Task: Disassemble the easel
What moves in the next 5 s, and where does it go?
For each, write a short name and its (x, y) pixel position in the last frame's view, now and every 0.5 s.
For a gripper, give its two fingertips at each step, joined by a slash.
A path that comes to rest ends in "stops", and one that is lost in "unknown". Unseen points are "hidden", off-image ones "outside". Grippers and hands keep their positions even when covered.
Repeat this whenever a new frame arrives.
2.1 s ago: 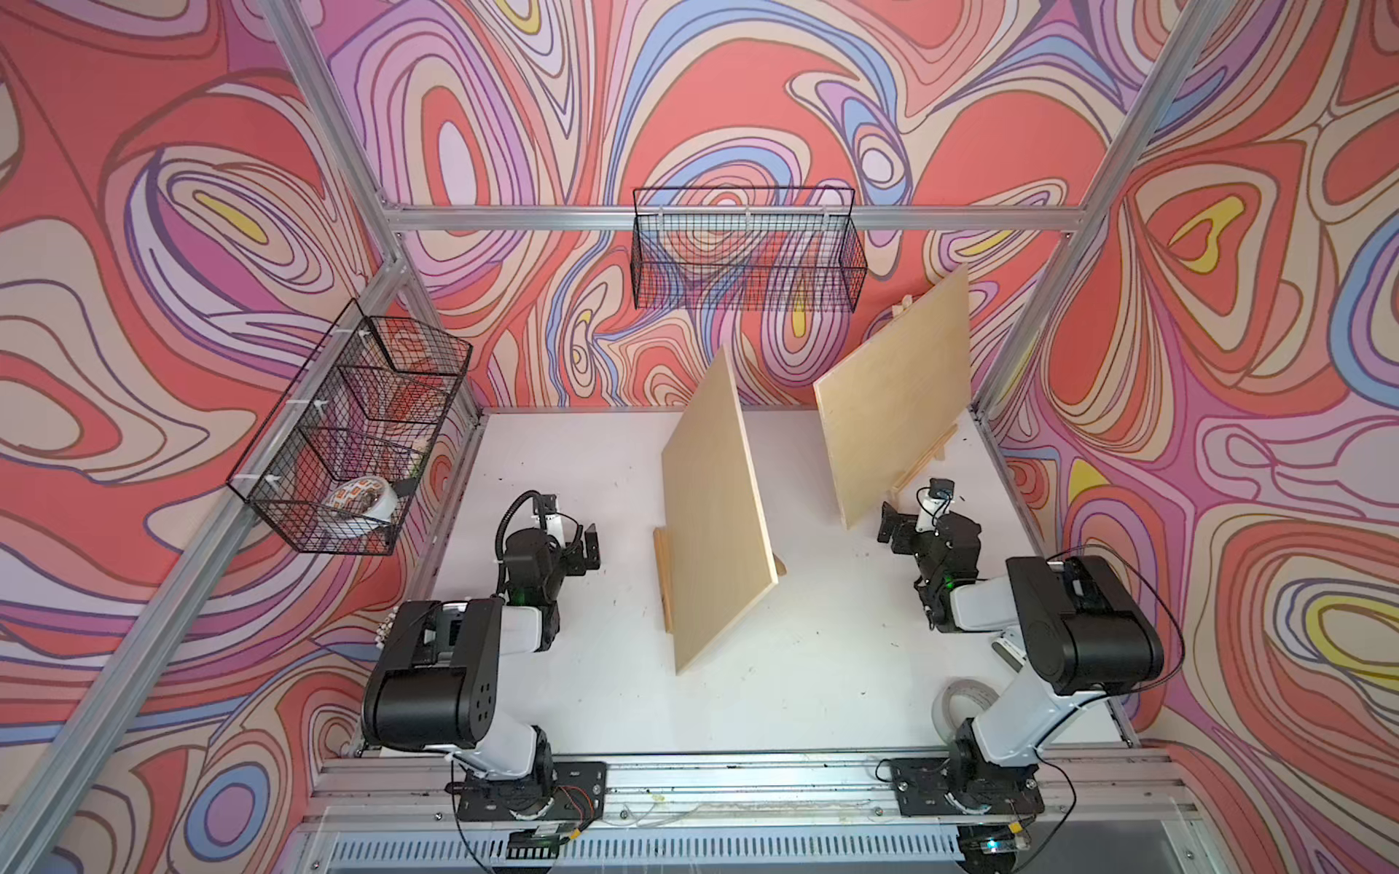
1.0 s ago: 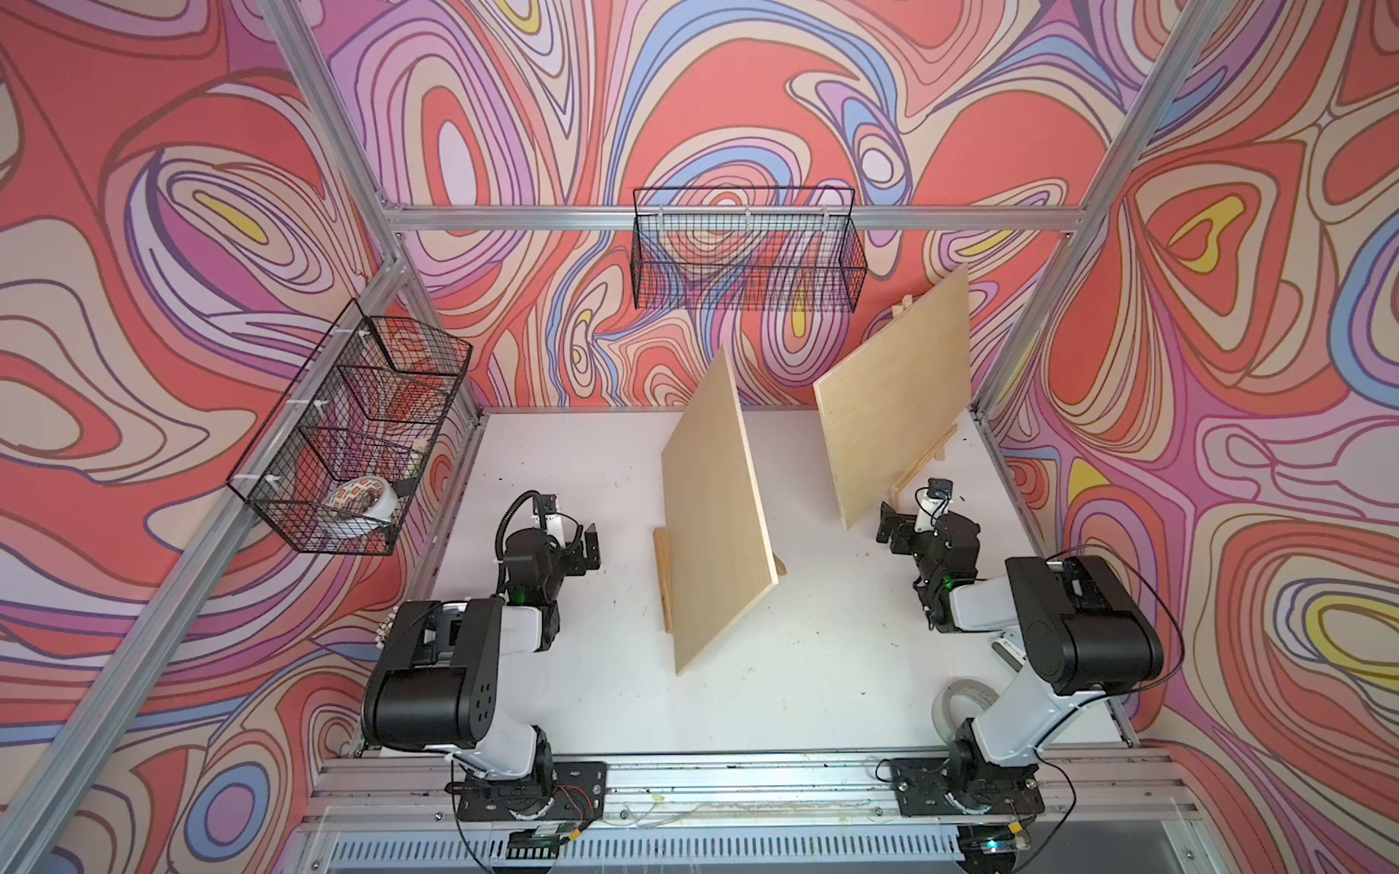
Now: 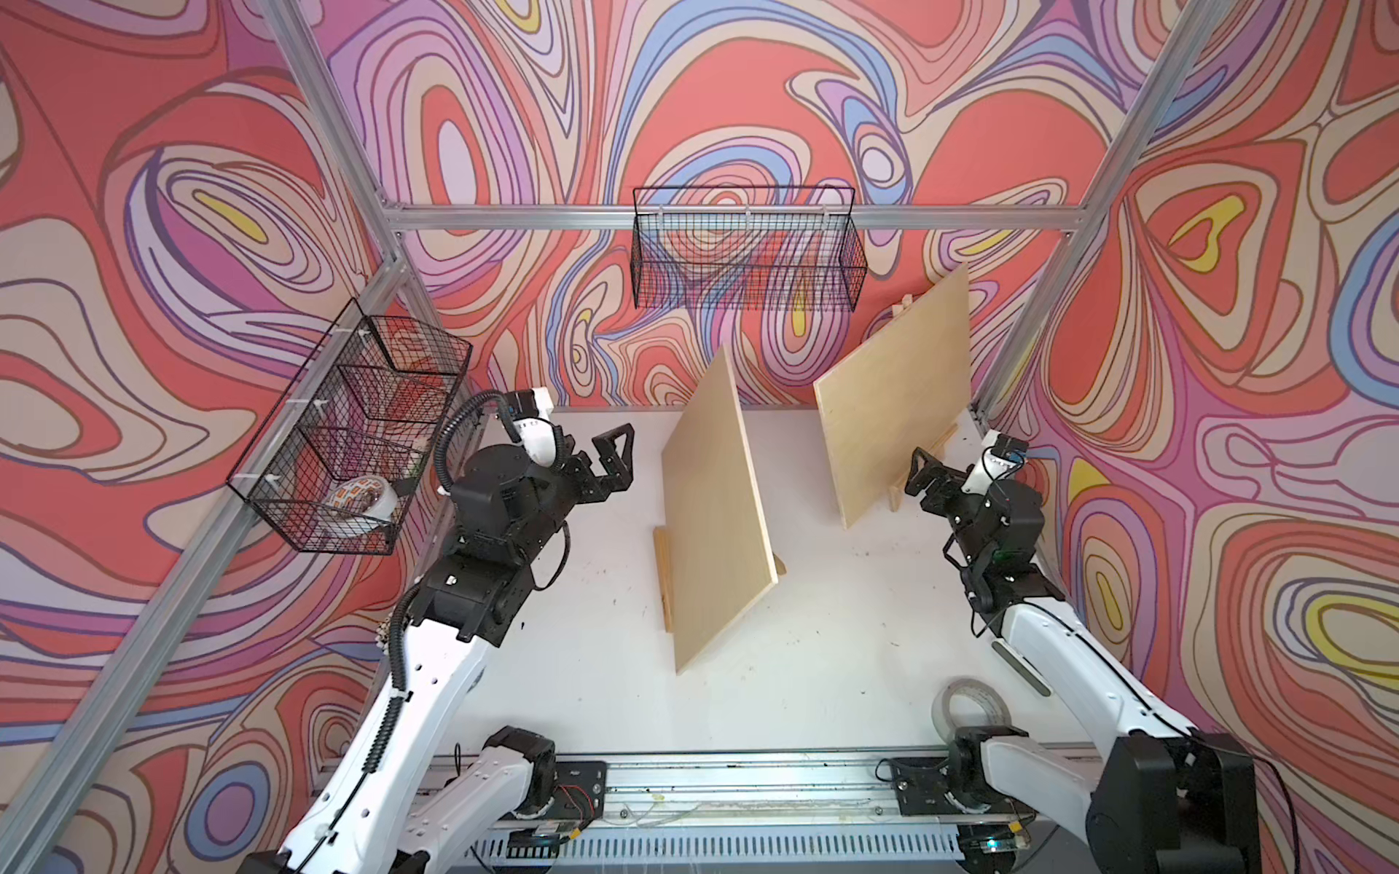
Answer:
light plywood board: (708, 516) (708, 516) (708, 516) (706, 516) (708, 516) (696, 505) (676, 487) (653, 469) (619, 447) (610, 441) (608, 439)
small wooden easel: (704, 546) (704, 546) (704, 546) (704, 546) (704, 546) (696, 541) (683, 532) (668, 522) (648, 507) (643, 503) (640, 498)
robot's left gripper: (576, 439)/(631, 430) (570, 560)/(626, 548) (588, 577)/(640, 563) (615, 626)/(654, 597) (640, 637)/(665, 607) (644, 624)/(661, 598) (649, 616)/(663, 593) (641, 601)/(657, 579) (626, 582)/(644, 559) stops
robot's right gripper: (916, 452)/(966, 468) (917, 440)/(937, 458) (772, 513)/(800, 516) (735, 562)/(781, 555) (733, 598)/(763, 592) (728, 584)/(744, 580) (734, 555)/(740, 553) (724, 505)/(729, 504) (697, 465)/(701, 463) (691, 487)/(712, 475) (685, 496)/(700, 485)

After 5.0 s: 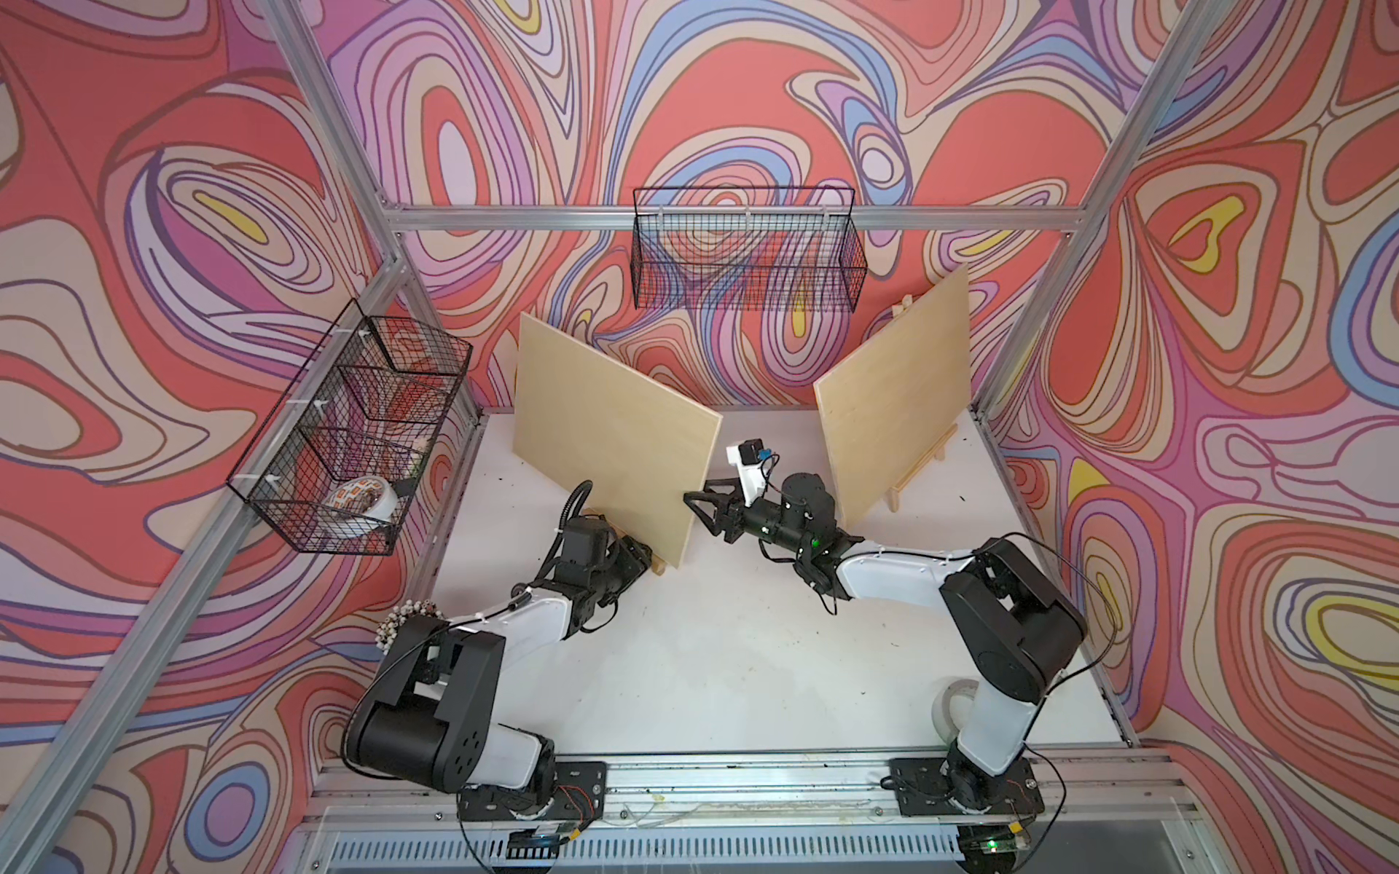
light plywood board: (608, 439) (605, 439) (604, 445) (620, 448) (638, 443) (659, 441) (686, 429) (719, 409) (762, 428) (807, 471) (838, 525)
robot's left gripper: (629, 572)/(651, 551) (630, 573)/(653, 552) (626, 571)/(649, 550) (621, 572)/(641, 552) (620, 572)/(640, 553) (613, 574)/(636, 554) (609, 574)/(635, 552) (604, 570)/(634, 545) (588, 583)/(622, 552) (566, 593)/(605, 560) (573, 582)/(617, 554)
robot's right gripper: (685, 496)/(700, 485) (680, 487)/(687, 482) (686, 482)/(688, 480) (701, 454)/(704, 452) (713, 438)/(717, 436) (738, 431)/(741, 430) (771, 415)/(775, 414) (820, 402)/(823, 402) (889, 404)/(892, 405) (934, 445)/(936, 446) (985, 495)/(987, 495)

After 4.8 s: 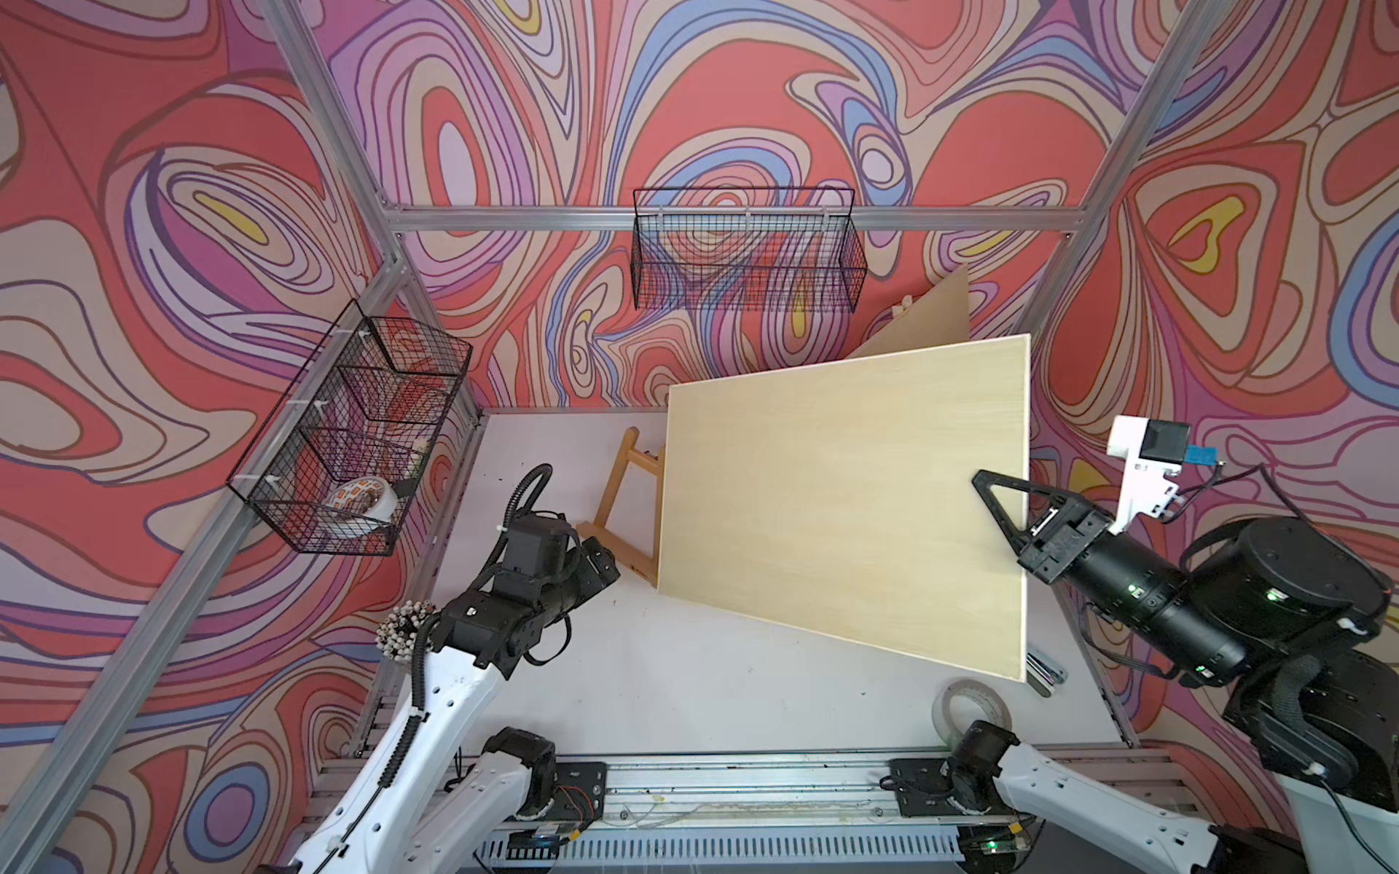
light plywood board: (833, 503) (849, 570) (821, 596) (780, 599) (747, 599) (716, 599) (701, 606) (696, 619) (691, 631) stops
small wooden easel: (636, 507) (638, 505) (638, 505) (633, 503) (618, 501) (601, 499) (593, 499) stops
robot's left gripper: (568, 585)/(611, 555) (588, 587)/(631, 561) (608, 588)/(650, 566) (603, 591)/(644, 568) (587, 594)/(629, 568) (577, 604)/(620, 576) (576, 614)/(618, 586) (575, 619)/(618, 591) (576, 620)/(618, 590) (581, 613)/(623, 583) (588, 577)/(633, 555)
robot's right gripper: (979, 473)/(981, 474) (970, 531)/(973, 531) (922, 555)/(925, 557) (881, 561)/(884, 564) (836, 561)/(839, 564) (802, 559)/(804, 562) (789, 560)/(792, 562) (798, 576)/(803, 580) (796, 608)/(811, 617) (792, 592)/(819, 604) (766, 587)/(792, 592)

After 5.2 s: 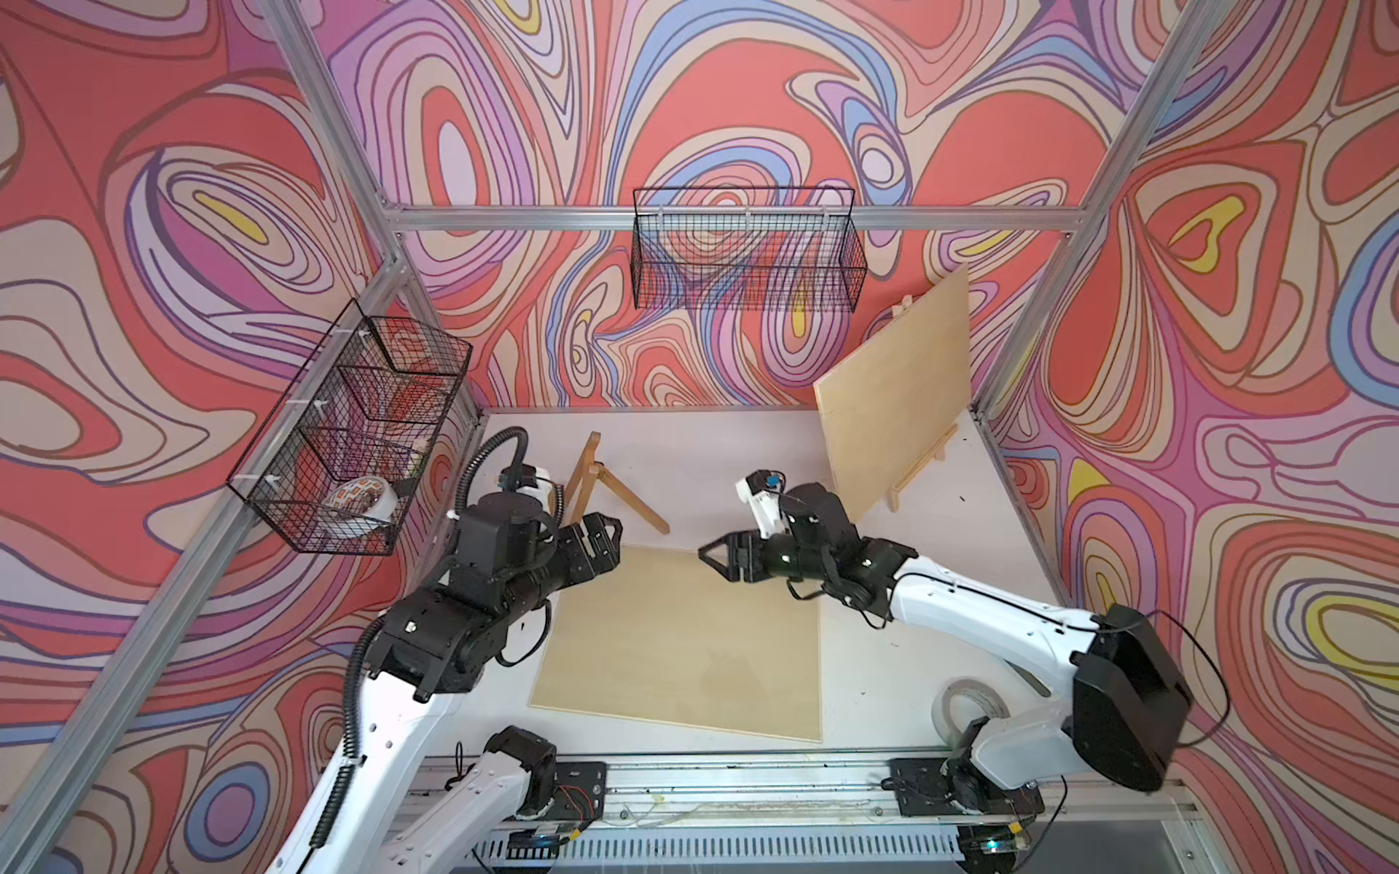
small wooden easel: (588, 500) (588, 500) (588, 500) (581, 498) (577, 492) (588, 466) (608, 433) (620, 459) (624, 471) stops
robot's left gripper: (569, 543)/(620, 525) (512, 546)/(570, 521) (499, 558)/(552, 524) (502, 558)/(554, 524) (505, 558)/(556, 524) (512, 557)/(562, 525) (520, 555)/(571, 526) stops
robot's right gripper: (702, 553)/(729, 548) (610, 526)/(640, 516) (571, 539)/(600, 533) (563, 512)/(581, 508) (571, 503)/(579, 502) (602, 462)/(608, 464) (630, 425)/(632, 430) (647, 464)/(647, 469) (641, 468)/(645, 480) (626, 463)/(640, 491) (627, 479)/(659, 498)

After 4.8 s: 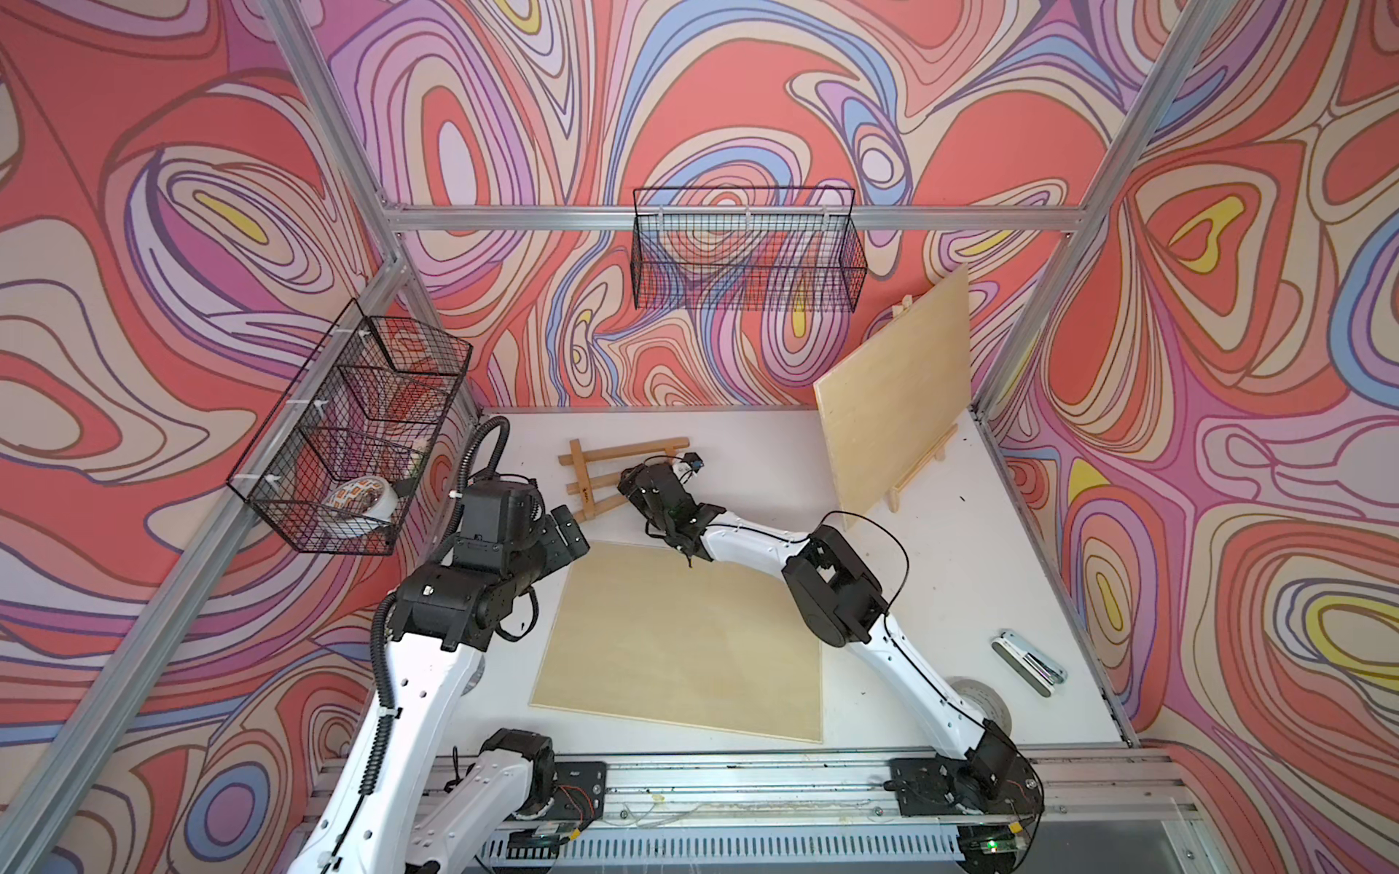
robot's left gripper: (523, 554)/(576, 525) (525, 553)/(582, 524) (530, 547)/(582, 522) (548, 544)/(601, 518) (581, 527)/(629, 510) (724, 507)/(780, 516) (804, 466)/(853, 479) (819, 433)/(858, 444) (838, 417)/(862, 424) (843, 414)/(863, 420) (849, 414)/(860, 418)
robot's right gripper: (624, 471)/(648, 496) (592, 481)/(635, 483) (665, 478)/(715, 455) (848, 470)/(911, 467) (931, 531)/(980, 563) (909, 534)/(952, 565) (900, 530)/(940, 558) (897, 526)/(939, 555) (896, 526)/(934, 549) (890, 526)/(924, 545) (889, 528)/(917, 543)

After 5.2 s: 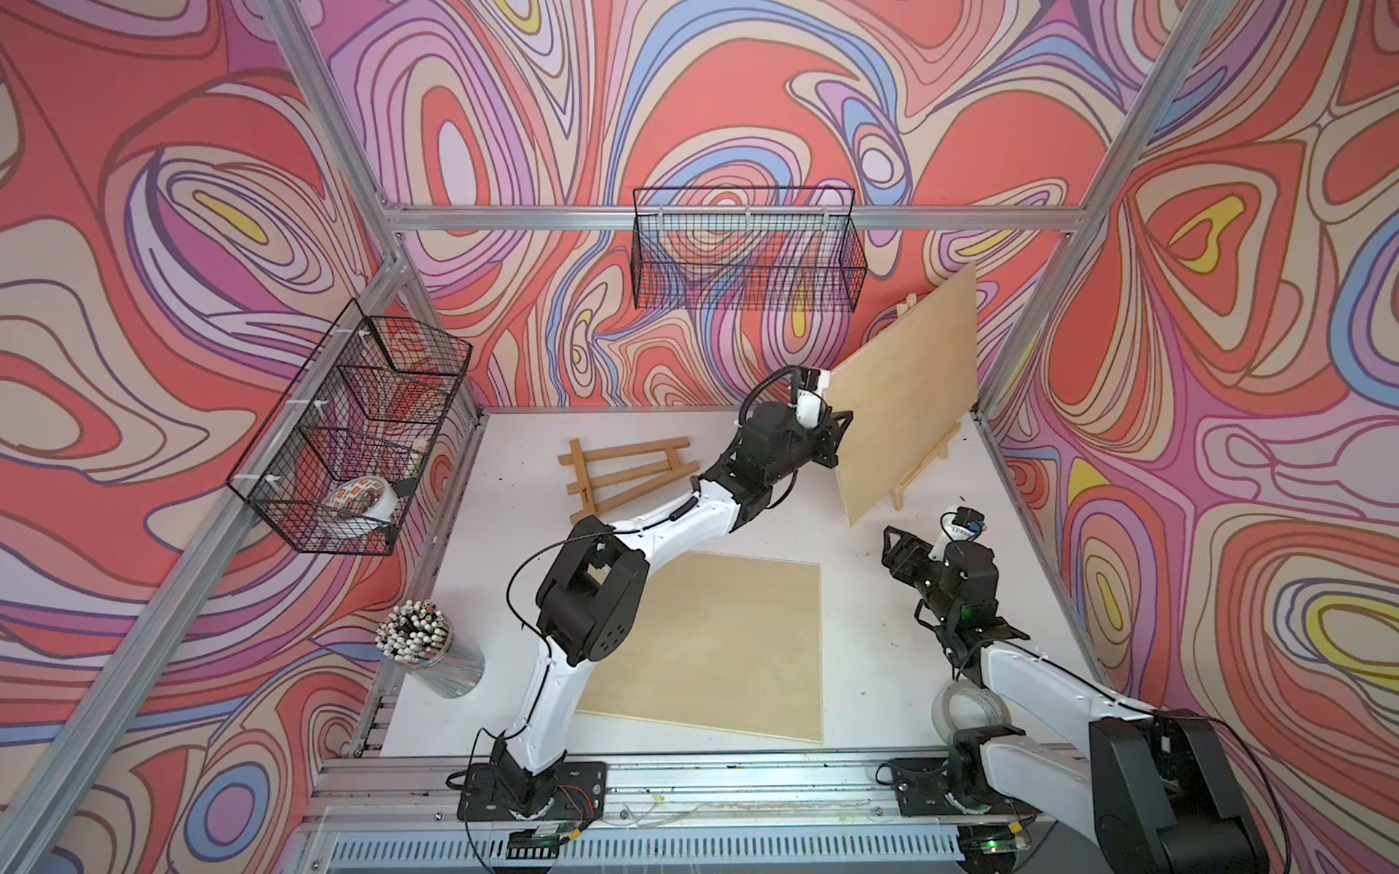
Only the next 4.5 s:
light plywood board: (907, 395) (920, 395) (925, 398) (928, 401) (932, 405) (937, 408) (944, 407) (945, 407) (912, 376) (825, 375)
robot's left gripper: (851, 414)/(855, 416) (863, 418)/(867, 419) (871, 419)/(874, 421) (879, 416)/(882, 418) (892, 401)/(896, 403) (903, 381)/(908, 383) (915, 371)/(919, 373) (913, 374)/(918, 376) (881, 321)/(886, 323) (711, 319)/(715, 318)

